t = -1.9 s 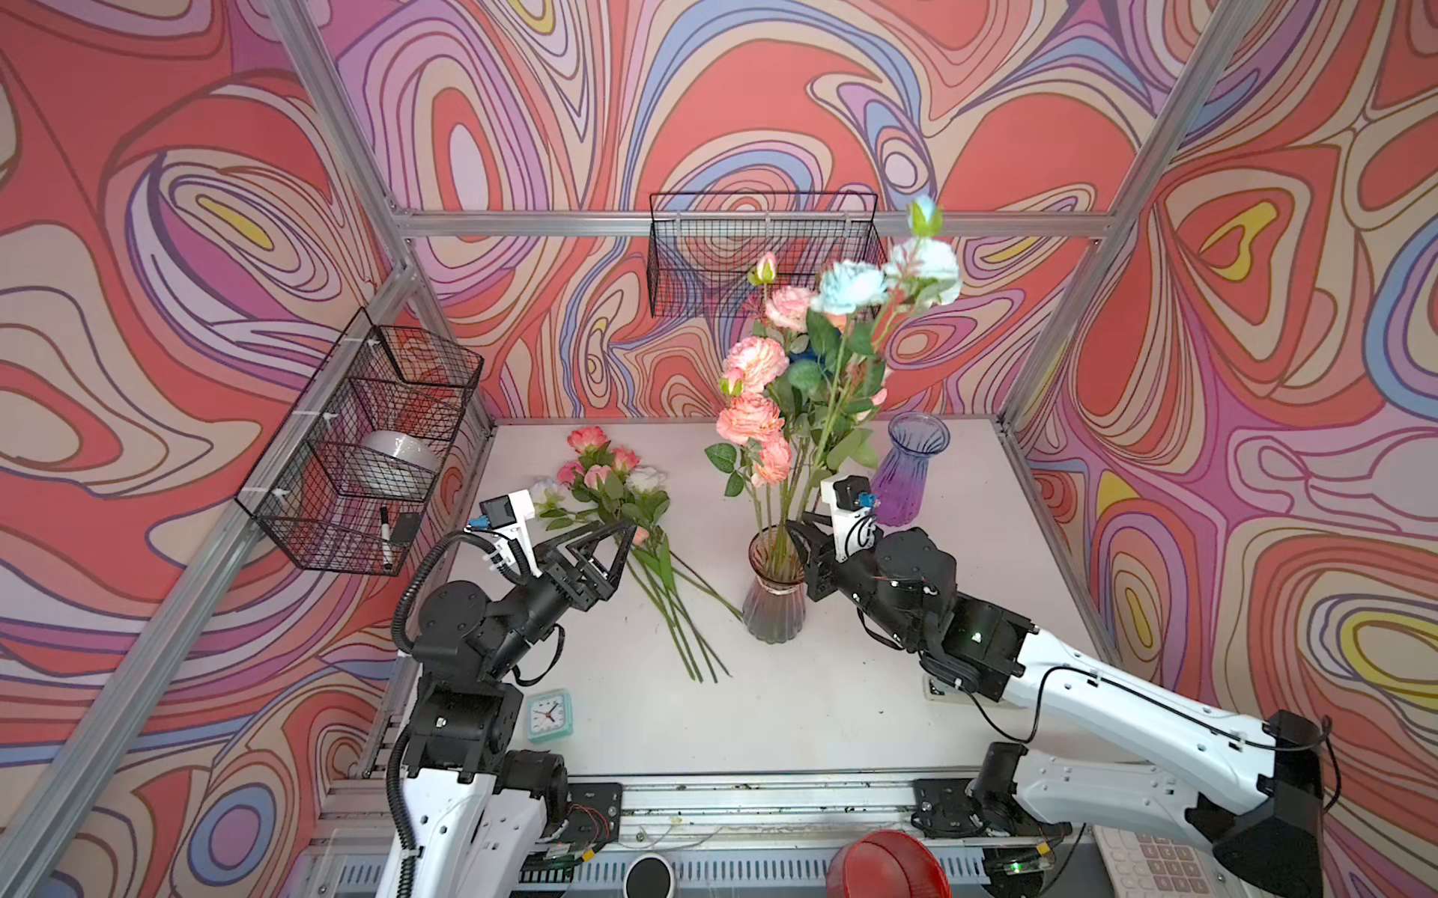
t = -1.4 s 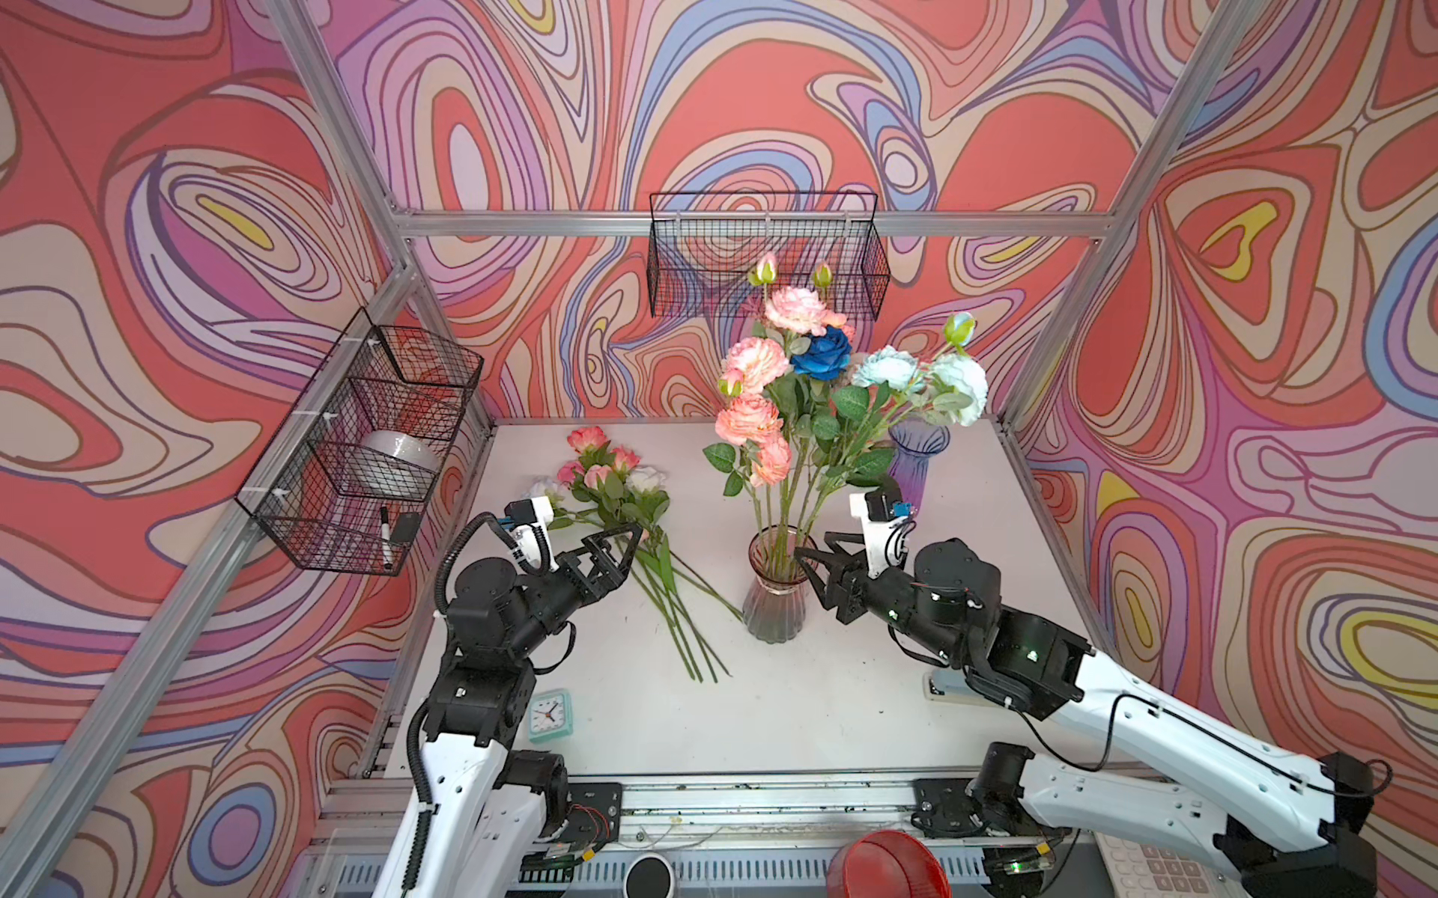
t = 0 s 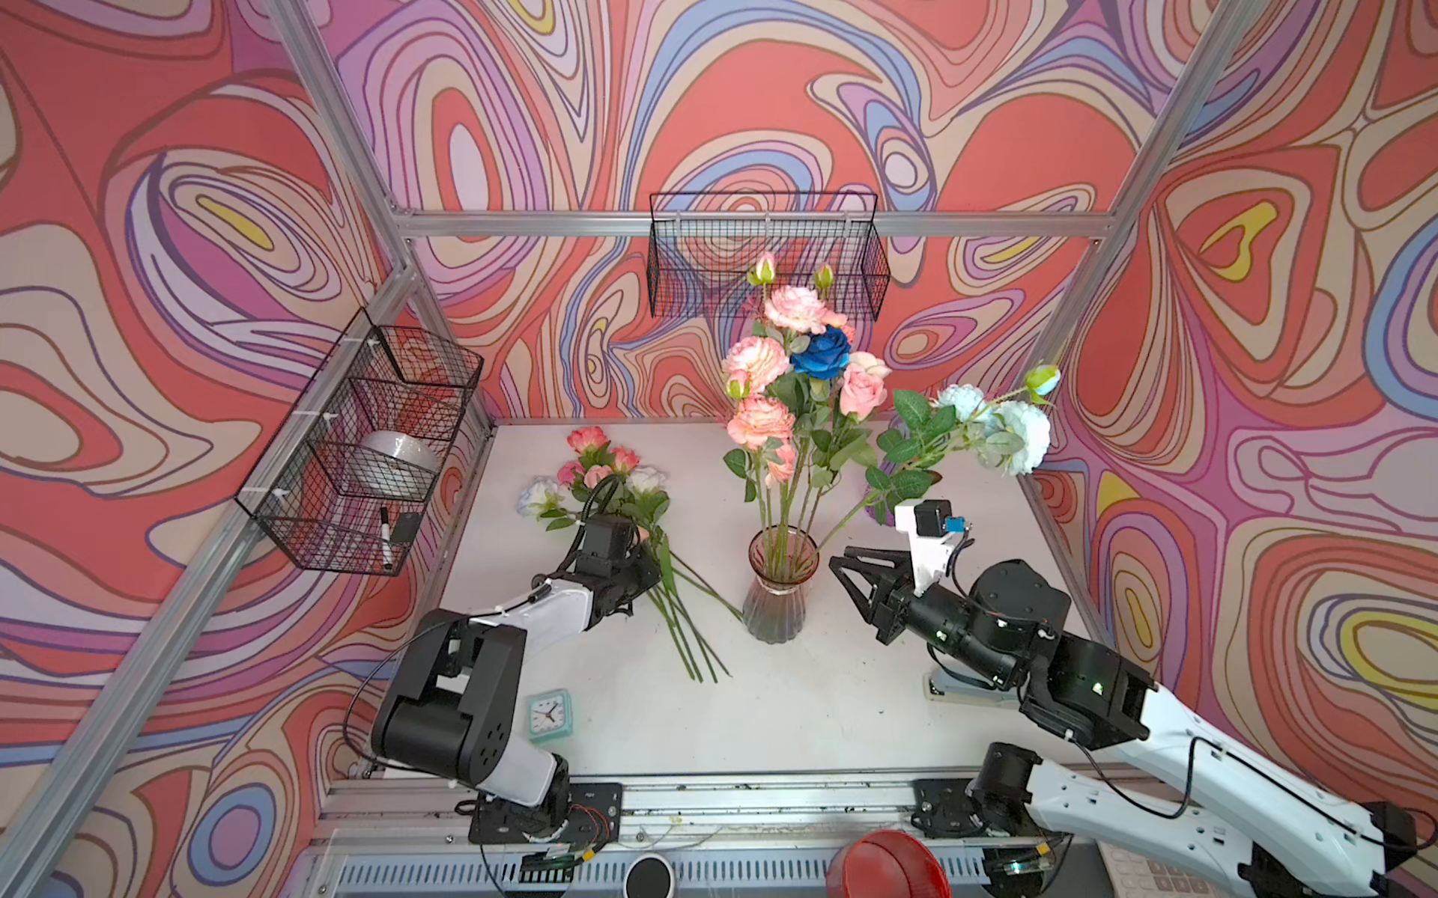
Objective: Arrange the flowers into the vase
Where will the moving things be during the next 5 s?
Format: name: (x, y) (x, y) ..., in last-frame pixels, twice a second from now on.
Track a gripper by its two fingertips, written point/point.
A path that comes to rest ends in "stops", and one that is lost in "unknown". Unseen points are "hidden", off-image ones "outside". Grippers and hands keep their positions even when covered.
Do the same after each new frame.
single pink rose: (638, 546) (638, 546) (634, 537) (613, 484) (602, 400) (662, 380) (703, 373) (787, 365) (782, 396) (760, 436) (729, 478)
robot's left gripper: (648, 571)/(658, 565) (647, 576)/(654, 571) (648, 571)/(649, 570) (623, 529)/(624, 528) (631, 492)/(632, 492) (682, 491)/(682, 491) (699, 511)/(699, 511) (681, 492)/(688, 519) (655, 518)/(681, 530) (653, 520)/(681, 530) (655, 532)/(687, 530)
robot's right gripper: (832, 560)/(843, 553) (836, 559)/(848, 552) (840, 559)/(852, 552) (840, 560)/(855, 552) (824, 563)/(842, 546) (732, 585)/(742, 559) (686, 566)/(691, 552) (733, 532)/(733, 532) (766, 492)/(766, 492) (764, 511)/(764, 511) (768, 549)/(797, 532)

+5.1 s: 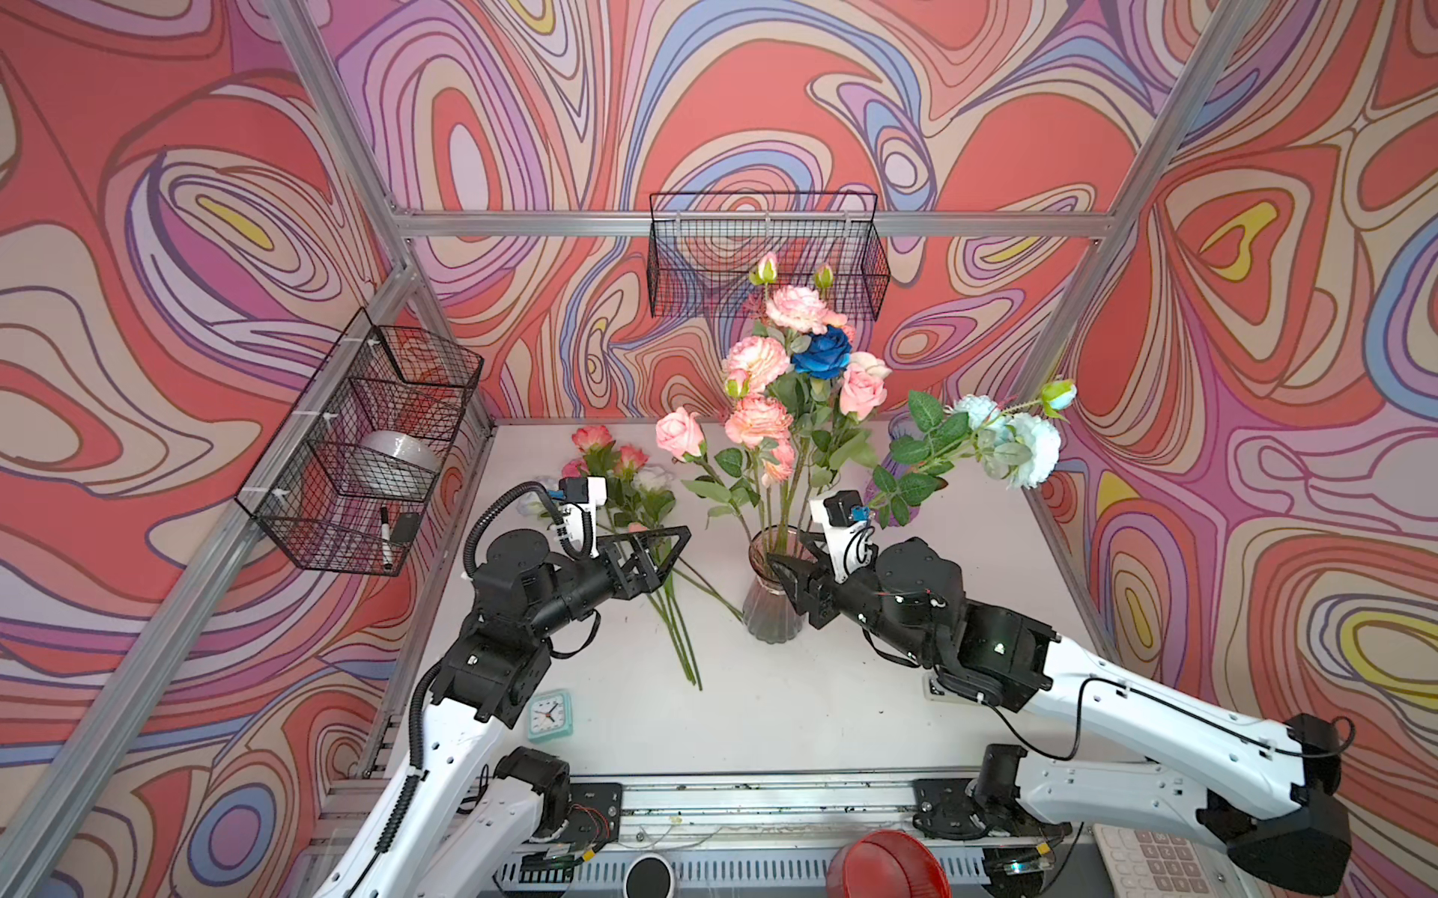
pale pink tulip: (681, 568) (681, 568) (681, 568) (681, 568) (680, 569) (673, 574) (658, 583) (643, 591) stops
robot's left gripper: (654, 535)/(687, 532) (655, 548)/(689, 541) (659, 567)/(694, 556) (674, 586)/(704, 569) (703, 560)/(727, 544) (683, 572)/(709, 556) (664, 585)/(693, 567) (688, 591)/(716, 574) (699, 594)/(727, 578) (705, 594)/(732, 578) (721, 571)/(748, 554)
robot's right gripper: (768, 557)/(797, 539) (791, 620)/(820, 598) (797, 668)/(830, 649) (789, 663)/(825, 647) (790, 664)/(825, 648) (792, 660)/(827, 645) (786, 663)/(820, 648) (781, 662)/(816, 647) (776, 666)/(811, 651) (769, 652)/(805, 640) (767, 651)/(803, 639)

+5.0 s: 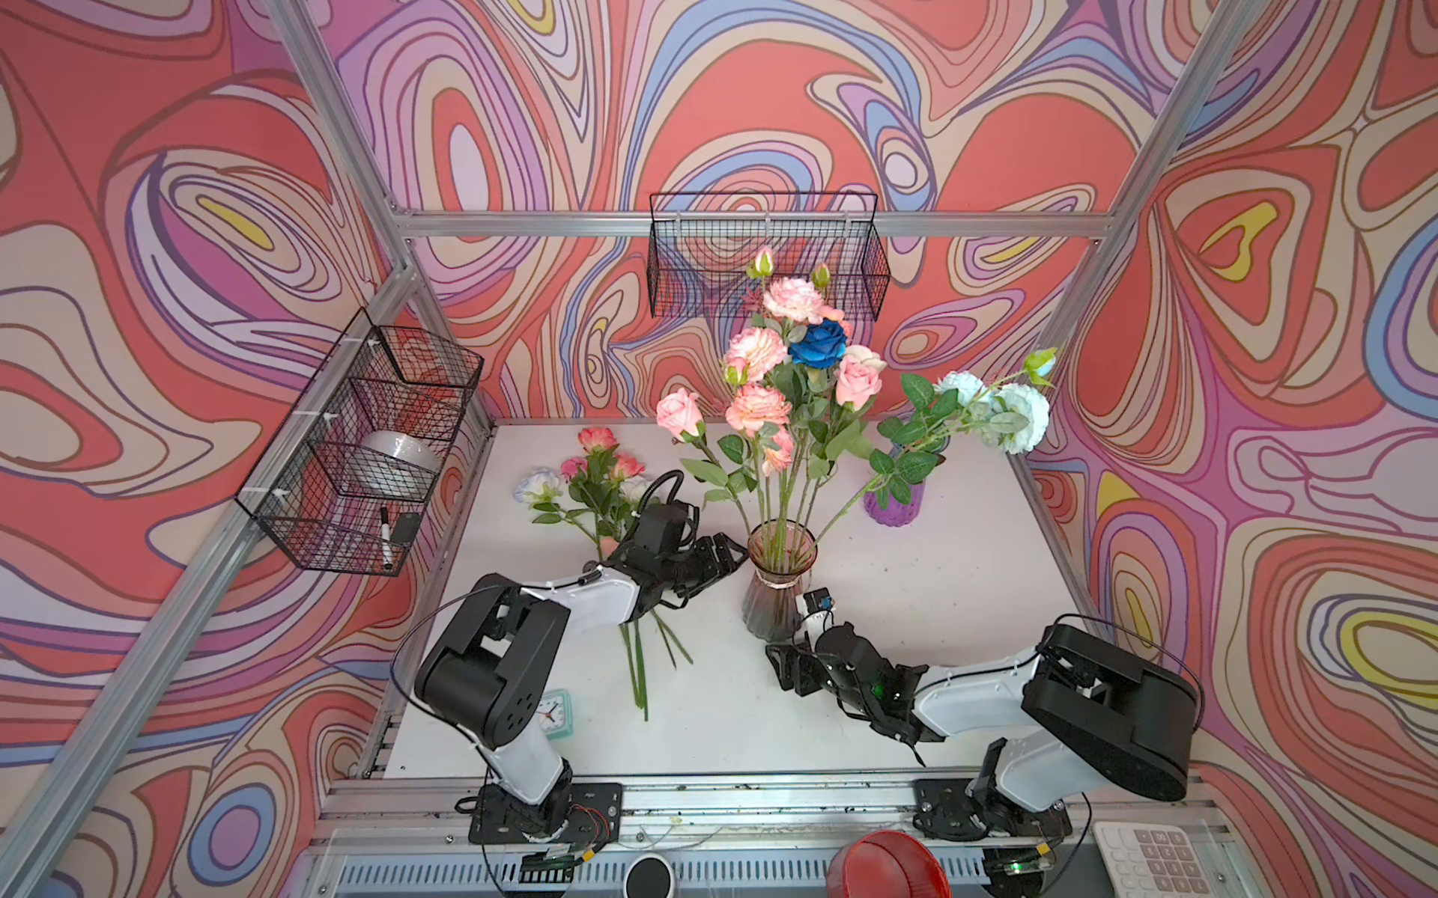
pale blue flower stem: (944, 431) (957, 458) (958, 460) (959, 460) (960, 461) (956, 457) (946, 448) (935, 438) (921, 467) (917, 469) (905, 471)
single pink rose: (721, 471) (723, 478) (722, 478) (723, 477) (723, 475) (721, 468) (717, 458) (719, 433) (721, 424) (719, 418) (717, 412)
smoky pink glass vase: (777, 581) (775, 584) (775, 584) (775, 584) (775, 584) (773, 578) (769, 570) (764, 557) (757, 552) (753, 548) (749, 542)
robot's left gripper: (721, 571)/(749, 554) (754, 544)/(771, 530) (757, 544)/(773, 531) (755, 550)/(771, 537) (754, 552)/(771, 539) (753, 551)/(770, 538) (742, 545)/(760, 531) (718, 534)/(737, 519) (732, 533)/(748, 518) (723, 534)/(738, 519) (714, 540)/(729, 524)
robot's right gripper: (767, 651)/(803, 639) (762, 663)/(800, 649) (758, 662)/(799, 648) (754, 657)/(797, 644) (753, 652)/(796, 641) (752, 645)/(794, 634) (749, 634)/(791, 623) (743, 618)/(784, 608) (736, 615)/(777, 603) stops

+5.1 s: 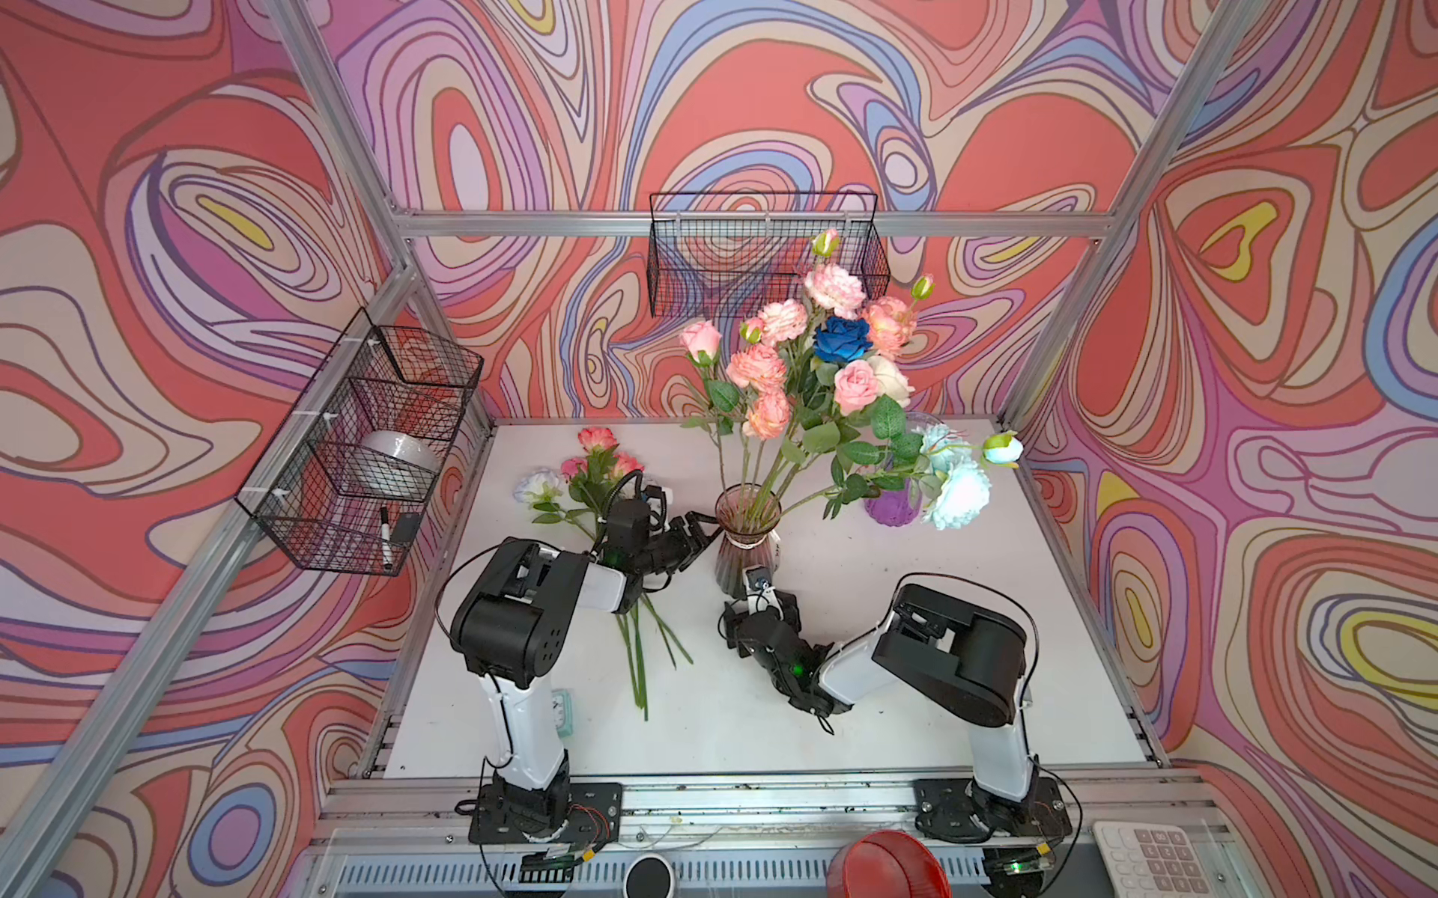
pale blue flower stem: (903, 471) (901, 469) (901, 469) (901, 469) (885, 449) (867, 445) (845, 440) (840, 433) (816, 413) (805, 420) (818, 435)
single pink rose: (717, 411) (717, 409) (717, 409) (717, 409) (717, 409) (715, 409) (712, 409) (719, 397) (721, 368) (735, 379) (755, 396)
smoky pink glass vase: (748, 541) (746, 539) (746, 539) (746, 539) (746, 539) (746, 539) (746, 539) (750, 530) (748, 501) stops
robot's left gripper: (710, 540)/(726, 523) (706, 538)/(722, 521) (688, 533)/(707, 515) (674, 531)/(697, 512) (689, 517)/(707, 503) (714, 512)/(726, 503) (722, 510)/(729, 505) (726, 491)/(730, 488) (725, 459)/(728, 456) (725, 455)/(736, 446) (711, 455)/(725, 444)
robot's right gripper: (727, 608)/(768, 596) (728, 617)/(769, 602) (760, 652)/(797, 638) (806, 568)/(831, 569) (780, 507)/(801, 509) (769, 505)/(785, 505) (766, 501)/(772, 501) (774, 487)/(777, 487) (771, 457)/(773, 457) (750, 460)/(770, 460) (771, 480)/(796, 481)

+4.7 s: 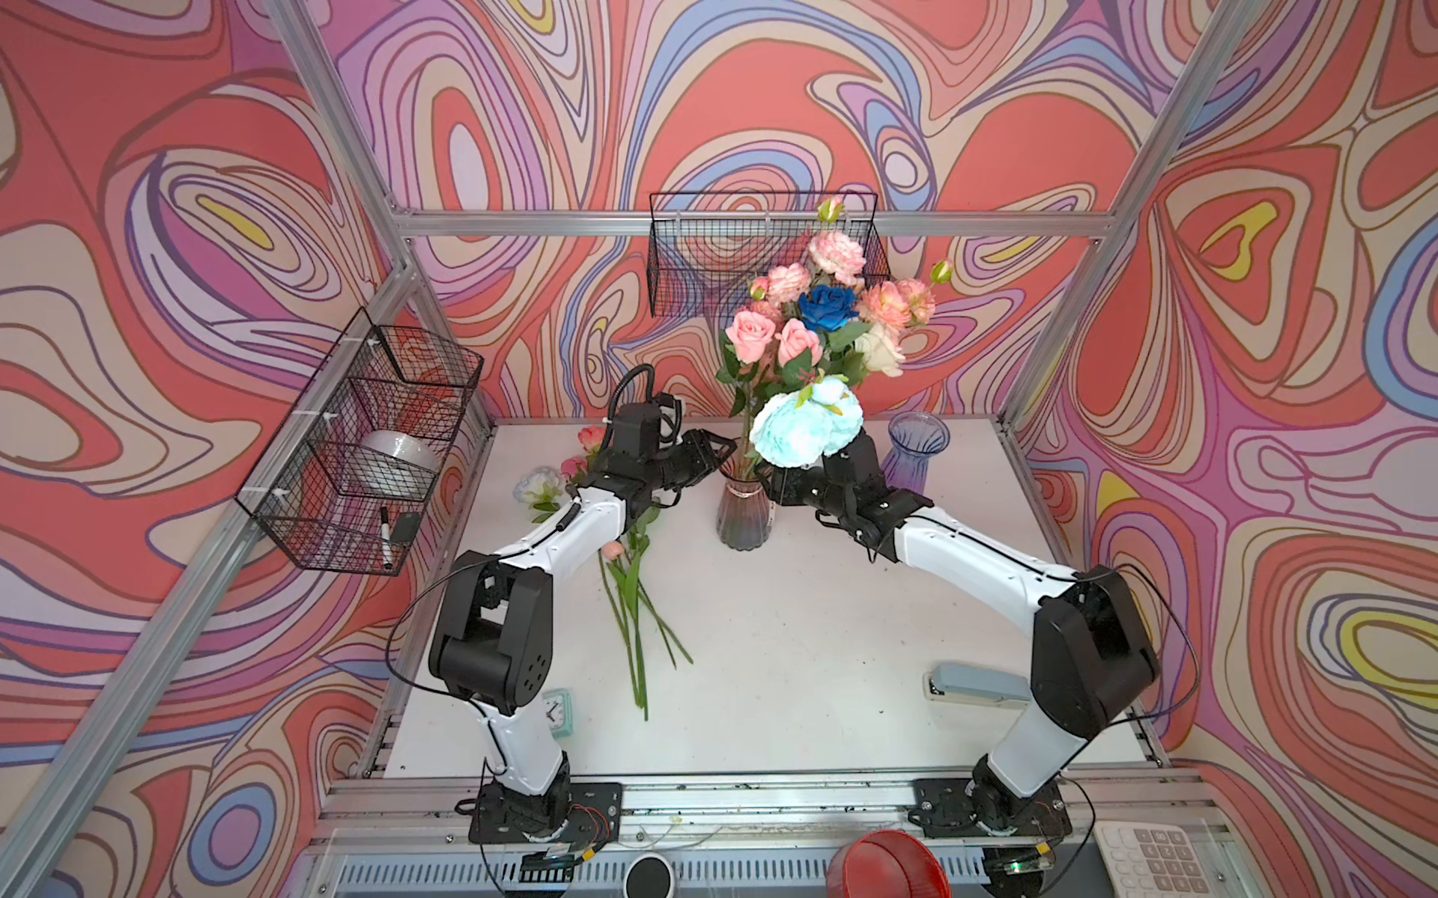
pale blue flower stem: (800, 429) (834, 441) (841, 442) (837, 441) (843, 447) stops
purple and blue glass vase: (903, 471) (903, 471) (903, 471) (903, 471) (903, 471) (903, 471) (903, 471) (881, 512) (818, 588) (766, 599) (755, 597)
robot's left gripper: (723, 454)/(735, 445) (707, 452)/(722, 440) (693, 471)/(712, 456) (694, 518)/(718, 505) (695, 539)/(720, 525) (714, 531)/(738, 519) (705, 537)/(731, 528) (697, 546)/(724, 538) (689, 554)/(717, 548) (685, 565)/(714, 559) (654, 579)/(682, 565)
robot's right gripper: (755, 469)/(778, 469) (779, 479)/(806, 481) (805, 483)/(835, 489) (819, 492)/(850, 499) (894, 507)/(931, 527) (948, 441)/(979, 470) (933, 444)/(948, 458) (931, 481)/(932, 482) (855, 563)/(856, 564) (783, 564)/(799, 565) (807, 558)/(838, 561)

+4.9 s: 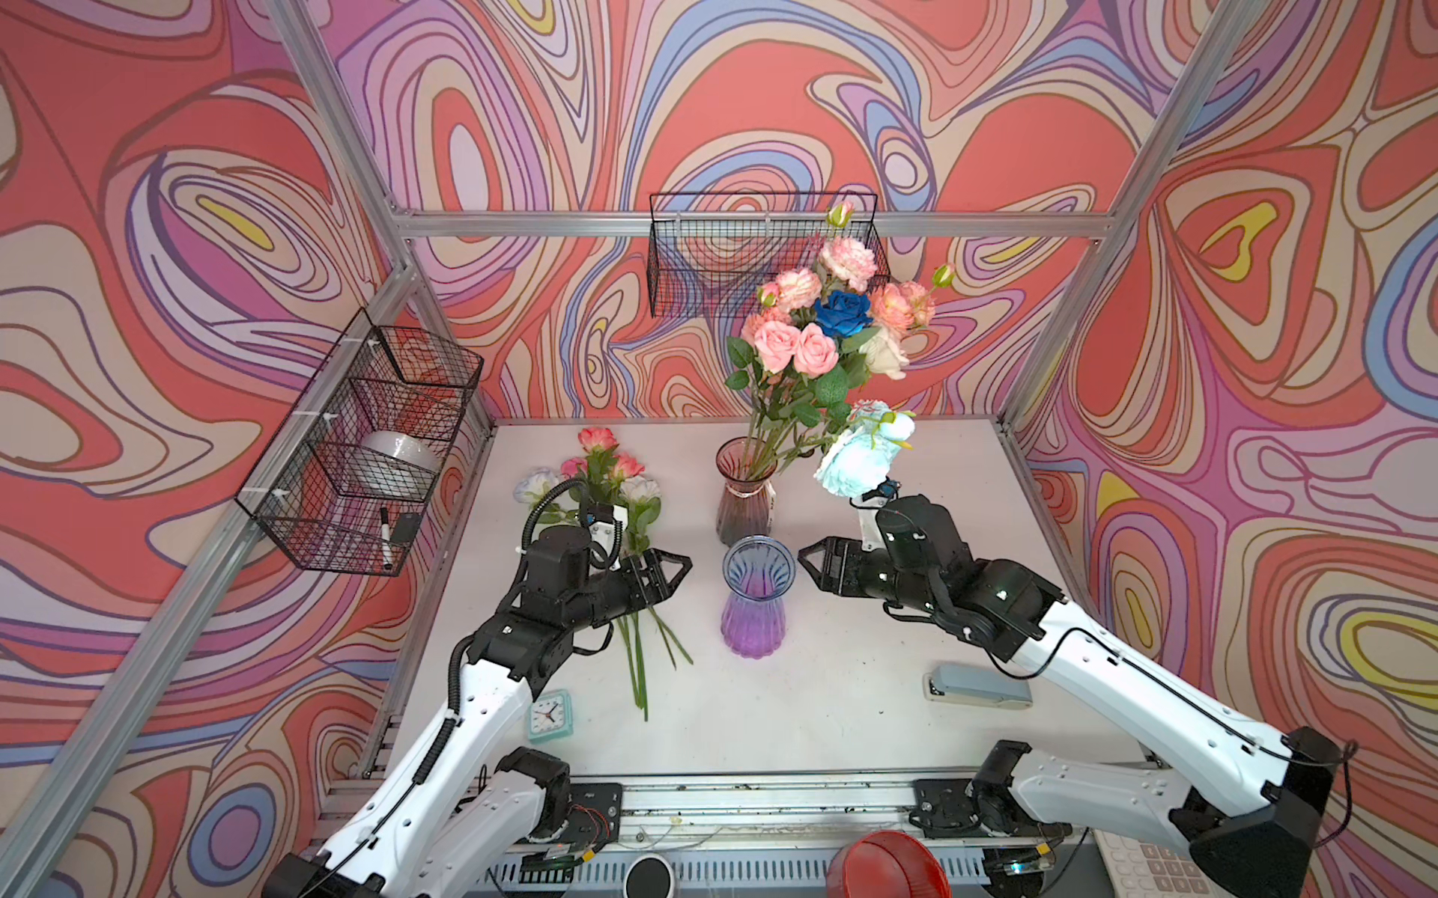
pale pink tulip: (640, 593) (640, 593) (640, 593) (640, 593) (621, 560) (667, 482) (707, 433) (683, 473) (701, 486) (734, 558) (743, 585)
robot's left gripper: (659, 575)/(689, 562) (640, 597)/(659, 586) (628, 595)/(640, 587) (625, 610)/(634, 605) (617, 580)/(618, 579) (670, 441)/(672, 441) (742, 460)/(744, 460) (705, 483)/(738, 489) (723, 492)/(748, 499) (712, 506)/(732, 513) (634, 528)/(666, 520)
robot's right gripper: (800, 555)/(832, 558) (836, 580)/(856, 582) (850, 582)/(868, 584) (853, 579)/(872, 581) (856, 578)/(874, 580) (860, 577)/(879, 579) stops

